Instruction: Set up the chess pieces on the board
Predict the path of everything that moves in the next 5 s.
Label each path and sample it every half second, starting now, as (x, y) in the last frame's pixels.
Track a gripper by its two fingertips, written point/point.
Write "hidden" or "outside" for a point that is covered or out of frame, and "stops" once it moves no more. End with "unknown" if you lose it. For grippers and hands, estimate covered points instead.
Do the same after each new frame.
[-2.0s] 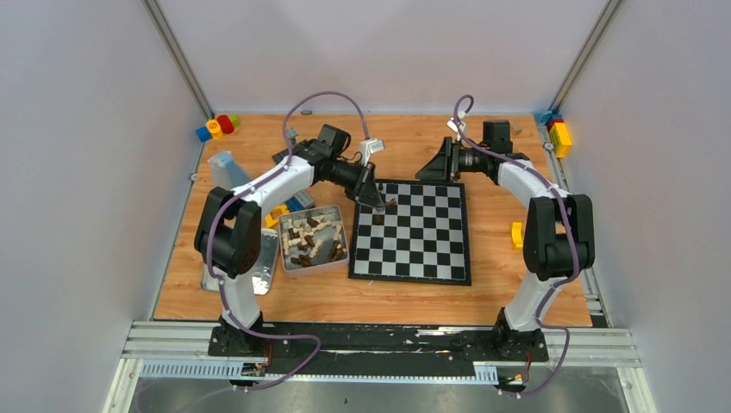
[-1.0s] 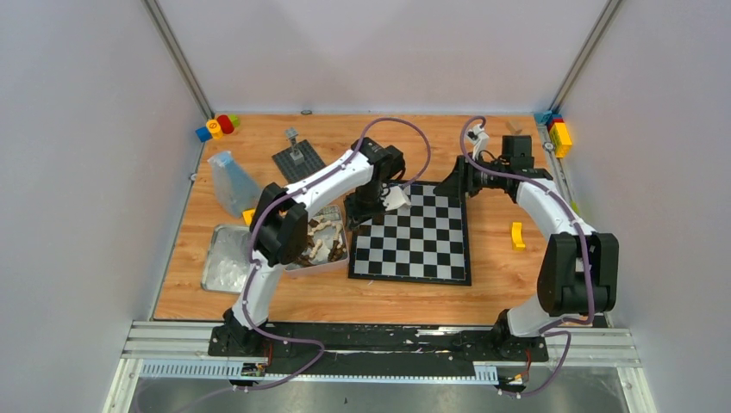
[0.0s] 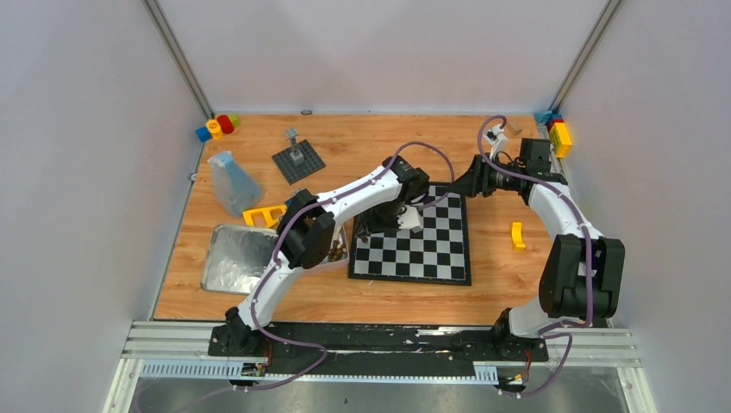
robot's left gripper: (357, 235)/(357, 237) (358, 235)/(359, 239) (359, 238)/(359, 239) (359, 239)/(359, 241) (361, 239)/(362, 242) (363, 234)/(365, 242) (341, 212)/(348, 233) (307, 228)/(315, 237) (309, 234)/(314, 240) (314, 232)/(316, 240) (316, 237)/(317, 245)

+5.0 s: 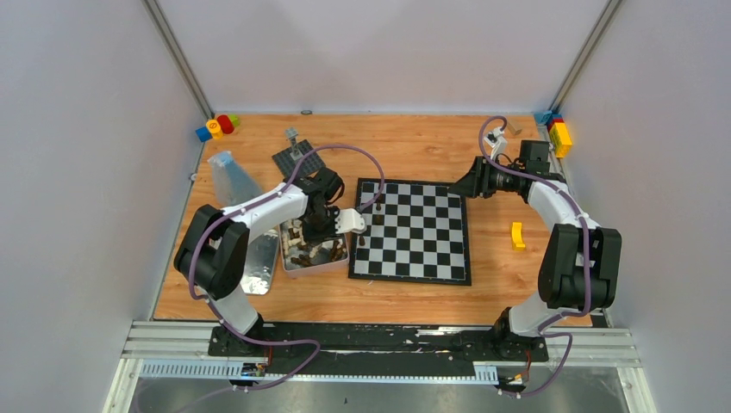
dark brown chess piece: (319, 243) (319, 243) hidden hidden hidden hidden hidden hidden (322, 231) (343, 214) (364, 231)
robot's left gripper: (316, 237)/(317, 245) (313, 240)/(312, 249) (311, 242)/(311, 250) (307, 229)/(309, 244) (310, 233)/(314, 247) (310, 233)/(312, 247) (313, 239)/(313, 242) (316, 238)/(316, 239) (330, 223)/(330, 223) (359, 207)/(359, 207) (372, 224)/(372, 224)

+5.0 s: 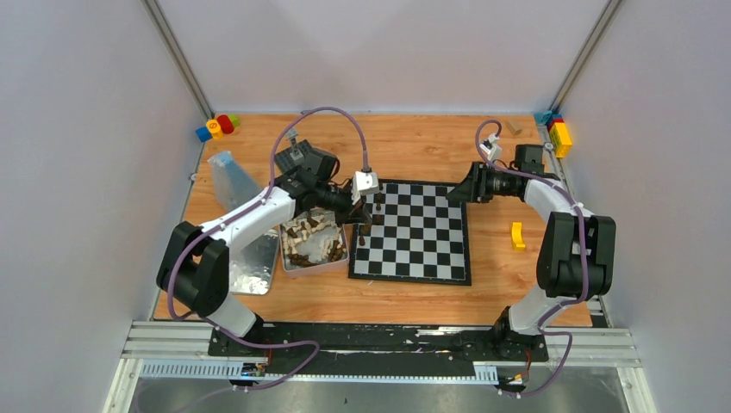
dark brown chess piece: (364, 229) (366, 260) (367, 273) (367, 273) (367, 273) hidden hidden hidden hidden hidden hidden
robot's left gripper: (371, 222)/(371, 222) (369, 250)/(369, 250) (366, 254)/(366, 255) (346, 244)/(346, 252) (298, 200)/(310, 217) (293, 196)/(307, 213) (292, 195)/(307, 213) (293, 195)/(308, 214) (293, 195)/(310, 216) (298, 198)/(312, 218) (300, 199)/(313, 218)
robot's right gripper: (446, 196)/(452, 196) (447, 196)/(452, 196) (447, 197)/(452, 197) (414, 223)/(421, 213) (379, 280)/(385, 263) (364, 275)/(373, 260) (367, 273)/(372, 265) (382, 261)/(385, 256) (388, 267)/(392, 259) (389, 263)/(392, 257) (392, 261)/(393, 260)

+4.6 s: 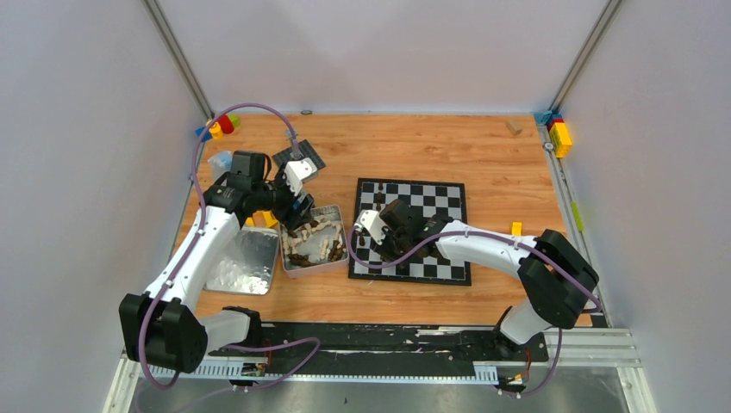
robot's right gripper: (389, 262)/(391, 257) (397, 261)/(398, 259) (426, 255)/(426, 253) (442, 259)/(441, 257) (441, 258)/(440, 254) (432, 267)/(431, 250) (431, 264)/(436, 246) (431, 264)/(434, 251) (433, 261)/(434, 258) (408, 253)/(409, 251) (374, 255)/(375, 253)

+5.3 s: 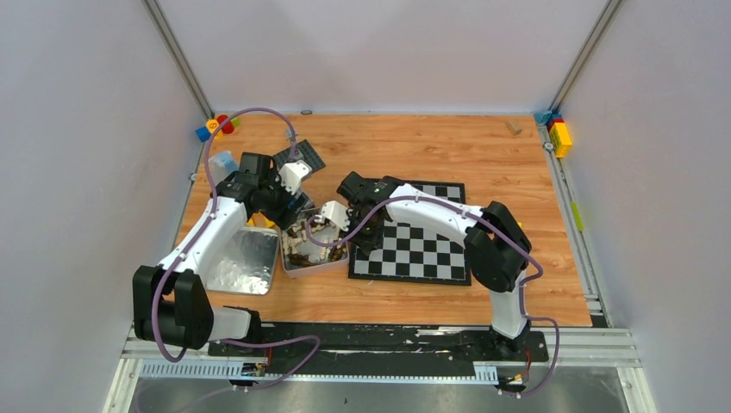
robot's left gripper: (276, 204)/(295, 220) (269, 202)/(289, 218) (268, 202)/(288, 218) (269, 202)/(288, 218) (270, 203)/(289, 218) (270, 203)/(290, 218) (287, 209)/(296, 217) (302, 212)/(310, 221) (252, 157)/(280, 176) (245, 169)/(277, 185) (285, 196)/(308, 215)
robot's right gripper: (367, 251)/(368, 249) (361, 253)/(362, 251) (362, 255)/(362, 252) (362, 255)/(363, 251) (362, 256)/(364, 248) (357, 254)/(361, 238) (367, 225)/(373, 210) (398, 222)/(405, 210) (403, 216)/(411, 204) (403, 215)/(411, 203) (423, 220)/(432, 211)

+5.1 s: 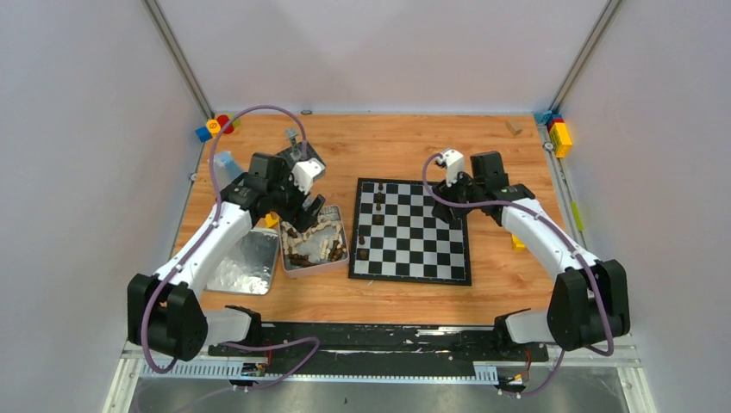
dark brown chess piece: (335, 246) (335, 246) (335, 246) (335, 246) (335, 246) (335, 246) (336, 243) (340, 232) (344, 221) (376, 196) (385, 181)
robot's left gripper: (294, 201)/(315, 221) (315, 217)/(332, 240) (314, 223)/(329, 245) (326, 231)/(334, 242) (332, 235)/(338, 242) (333, 240)/(338, 245) (330, 241)/(334, 246) (329, 240)/(331, 242) (343, 218)/(345, 221) (383, 179)/(385, 180) (388, 176)/(390, 174)
robot's right gripper: (432, 213)/(443, 205) (446, 202)/(459, 195) (449, 200)/(461, 194) (448, 201)/(460, 195) (447, 202)/(458, 197) (446, 203)/(457, 197) (446, 204)/(456, 198) (444, 205)/(454, 200) (433, 193)/(442, 187) (411, 179)/(421, 171) (388, 178)/(402, 165)

